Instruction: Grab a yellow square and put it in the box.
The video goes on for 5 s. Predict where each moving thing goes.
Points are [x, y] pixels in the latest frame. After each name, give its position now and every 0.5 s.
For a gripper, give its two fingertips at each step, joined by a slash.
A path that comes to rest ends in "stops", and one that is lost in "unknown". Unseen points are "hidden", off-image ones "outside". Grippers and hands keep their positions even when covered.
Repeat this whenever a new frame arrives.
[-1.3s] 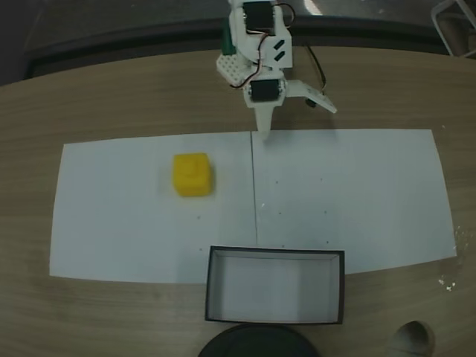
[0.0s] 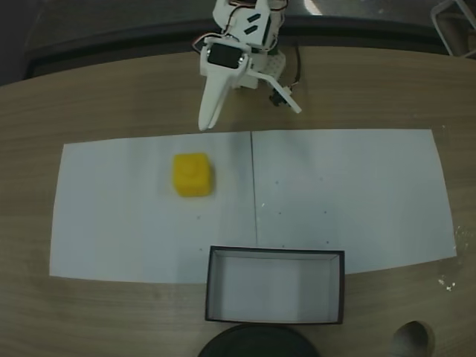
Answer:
yellow block: [192, 175] [192, 175] [193, 174] [212, 172] [288, 176] [282, 254] [266, 286] [262, 292] stops
white robot gripper: [202, 129]/[210, 127] [186, 166]/[201, 147] [175, 194]/[194, 163] [201, 191]/[211, 166] [283, 198]/[281, 181] [277, 276]/[276, 253] [278, 296]/[276, 272] [278, 178]/[276, 167] [266, 77]/[266, 78] [260, 77]/[260, 79] [261, 132]/[261, 133]

